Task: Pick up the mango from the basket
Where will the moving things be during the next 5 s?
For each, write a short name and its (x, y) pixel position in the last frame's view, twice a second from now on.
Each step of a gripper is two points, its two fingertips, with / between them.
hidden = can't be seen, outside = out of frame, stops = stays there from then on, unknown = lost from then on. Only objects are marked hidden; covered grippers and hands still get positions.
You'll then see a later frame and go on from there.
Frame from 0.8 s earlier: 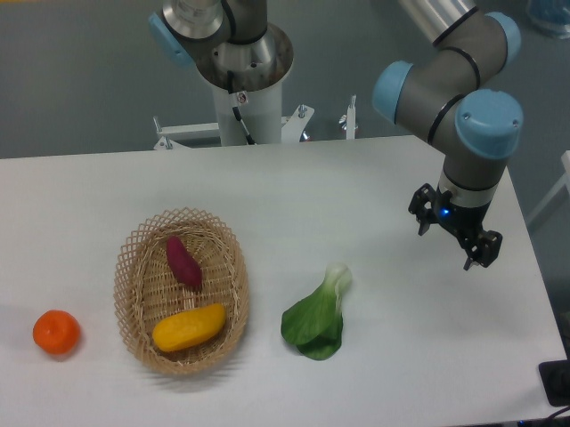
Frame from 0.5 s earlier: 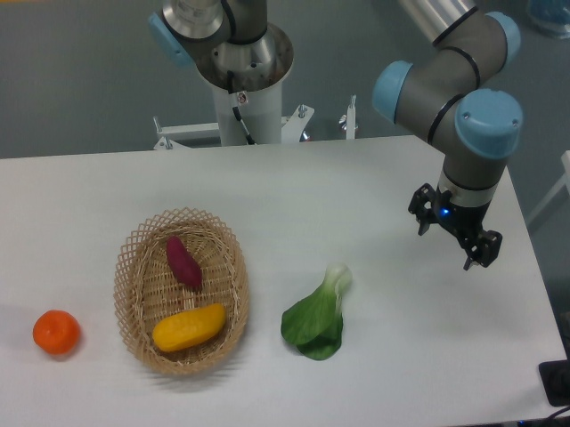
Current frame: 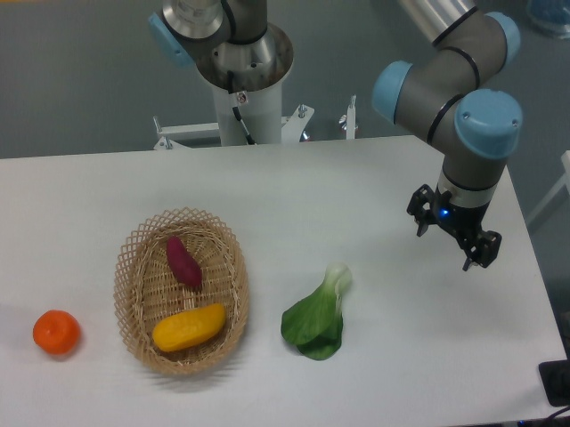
yellow mango: (189, 327) (189, 327) (189, 327) (189, 327) (189, 327) (189, 327) (188, 328) (186, 329) (189, 327) (201, 322) (256, 311)
gripper: (467, 265)/(424, 234) (443, 279)/(397, 251) (349, 320)/(304, 288) (266, 324)/(232, 287) (229, 328)/(199, 291) (222, 328)/(191, 294) (220, 335)/(189, 301) (217, 334)/(190, 303) (206, 325)/(198, 316) (219, 316)/(210, 308) (275, 305)/(264, 297)

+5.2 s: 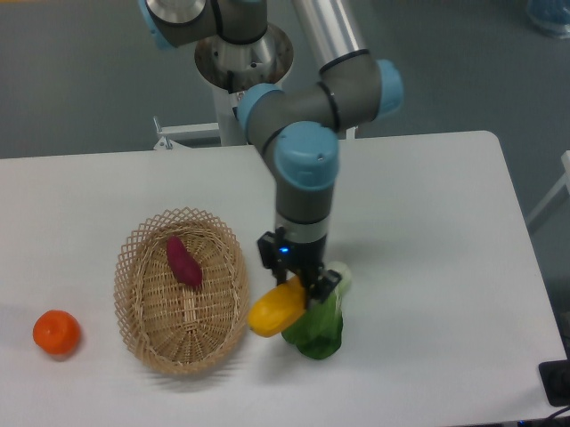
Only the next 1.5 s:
yellow mango: (279, 307) (338, 293) (376, 274) (399, 270)
gripper: (300, 300)/(289, 293) (358, 287)/(346, 280) (396, 269)/(382, 262) (421, 264)/(407, 256)

